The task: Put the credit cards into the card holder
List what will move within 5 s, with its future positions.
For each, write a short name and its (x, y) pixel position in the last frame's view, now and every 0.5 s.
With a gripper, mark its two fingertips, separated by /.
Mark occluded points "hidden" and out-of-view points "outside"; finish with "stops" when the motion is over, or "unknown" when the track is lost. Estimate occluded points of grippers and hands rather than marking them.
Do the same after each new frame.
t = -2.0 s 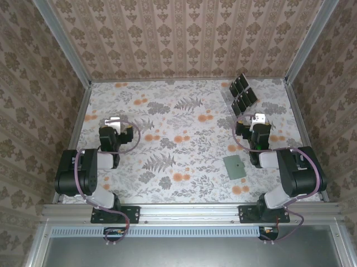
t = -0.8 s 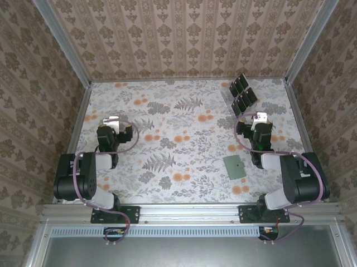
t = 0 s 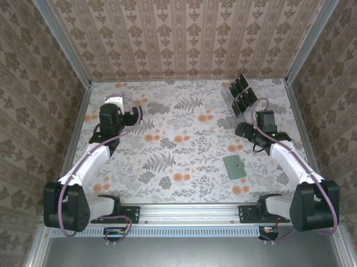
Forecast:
green card holder: (234, 167) (234, 167) (223, 170) (182, 159) (182, 159) (182, 159) (183, 159) (185, 159) (186, 157) (185, 152) (184, 149)
robot's left gripper: (117, 109)/(137, 107) (145, 128)/(164, 127) (148, 133)/(166, 132) (148, 134)/(166, 133) (142, 136)/(160, 133) (131, 138)/(149, 132) (131, 140)/(148, 134) (131, 141)/(149, 134) (135, 141)/(152, 135) (152, 141)/(167, 135) (162, 138)/(173, 131)
robot's right gripper: (240, 129)/(255, 135) (231, 155)/(246, 161) (220, 160)/(231, 165) (183, 149)/(196, 153) (182, 150)/(193, 149) (180, 156)/(188, 153) (182, 156)/(188, 153) (184, 158)/(191, 156) (189, 156)/(189, 156) (188, 150)/(188, 150) (185, 145)/(185, 145)

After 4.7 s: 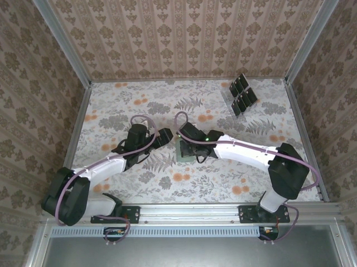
green card holder: (185, 150) (183, 148) (182, 147) (180, 145) stops
robot's left gripper: (157, 140)/(170, 133) (166, 137)/(176, 131) (176, 134)/(176, 134) (175, 132)/(175, 132) (176, 131)/(176, 131) (176, 130)/(176, 130) (174, 131)/(174, 131) (163, 138)/(169, 135) (158, 141)/(167, 138) (162, 143)/(173, 141) (165, 143)/(176, 143)
robot's right gripper: (187, 147)/(187, 147) (183, 144)/(183, 144) (184, 144)/(184, 144) (191, 142)/(200, 143) (192, 143)/(202, 145) (190, 146)/(194, 148) (192, 145)/(192, 145) (190, 146)/(190, 146) (190, 146)/(190, 146) (189, 143)/(189, 143) (188, 143)/(188, 143)

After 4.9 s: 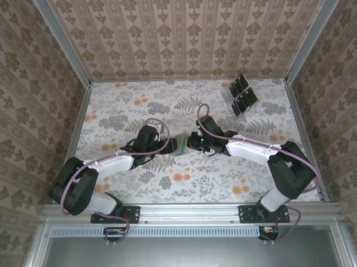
green card holder: (179, 145) (179, 145) (179, 145) (178, 145) (173, 147) (170, 152) (171, 155) stops
robot's left gripper: (164, 143)/(176, 143) (167, 143)/(179, 143) (169, 143)/(180, 144) (165, 144)/(177, 144) (165, 147)/(165, 147) (159, 156)/(160, 156) (163, 157)/(163, 157) (151, 160)/(164, 158) (146, 160)/(160, 158) (145, 153)/(160, 151) (143, 152)/(159, 153)
robot's right gripper: (188, 143)/(188, 143) (188, 142)/(188, 142) (188, 142)/(188, 142) (188, 142)/(188, 142) (191, 147)/(191, 147) (194, 154)/(195, 154) (185, 150)/(190, 151) (183, 157)/(187, 158) (182, 156)/(187, 156) (183, 153)/(189, 154) (181, 150)/(187, 151)

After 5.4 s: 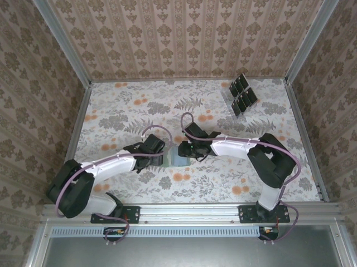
robot's left gripper: (142, 155)/(157, 156) (142, 157)/(157, 158) (143, 156)/(158, 157) (138, 154)/(153, 153) (135, 154)/(150, 152) (128, 153)/(143, 149) (127, 154)/(142, 150) (135, 150)/(154, 145) (141, 147)/(160, 144) stops
robot's right gripper: (181, 152)/(187, 153) (178, 153)/(185, 154) (172, 153)/(178, 155) (169, 152)/(175, 154) (160, 151)/(166, 153) (150, 150)/(157, 151) (148, 133)/(155, 134) (220, 106)/(229, 111) (239, 106)/(248, 112) (241, 105)/(251, 111) (243, 106)/(252, 112)

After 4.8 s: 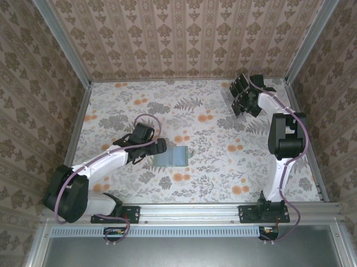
clear stand with black cards: (240, 97) (240, 97) (240, 105) (242, 120) (244, 124) stops
black credit card: (234, 90) (234, 91) (235, 98) (236, 112) (237, 117) (237, 117) (237, 117) (237, 117) (237, 117) (237, 117) (225, 118)
robot's left gripper: (144, 148)/(162, 145) (145, 149)/(163, 146) (147, 148)/(165, 145) (148, 147)/(166, 144) (149, 145)/(168, 143) (143, 145)/(161, 142) (135, 144)/(152, 139) (137, 144)/(154, 139) stops
robot's right gripper: (242, 106)/(251, 112) (243, 109)/(252, 115) (244, 116)/(254, 122) (248, 135)/(257, 142) (249, 144)/(258, 151) (227, 120)/(238, 123) (225, 117)/(234, 115) (225, 120)/(232, 118) (227, 121)/(231, 120) stops

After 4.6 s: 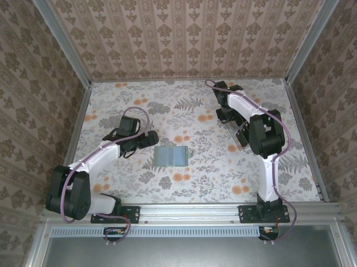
black credit card: (237, 117) (222, 119) (207, 120) (191, 126) (174, 148) (172, 150) (176, 151) (179, 152) (178, 152) (182, 152) (184, 150)
robot's left gripper: (137, 144)/(155, 138) (138, 143)/(155, 138) (138, 144)/(155, 139) (137, 149)/(155, 144) (136, 154)/(154, 151) (137, 156)/(156, 153) (137, 155)/(156, 153) (140, 155)/(159, 153) (143, 153)/(162, 152) (144, 154)/(163, 154) (141, 155)/(160, 156)
robot's right gripper: (228, 122)/(231, 121) (230, 121)/(230, 121) (225, 113)/(225, 113) (193, 128)/(193, 128) (174, 146)/(174, 146) (174, 149)/(174, 149) (179, 153)/(179, 153) (182, 150)/(182, 150) (180, 150)/(180, 150) (185, 150)/(185, 150) (185, 149)/(185, 149)

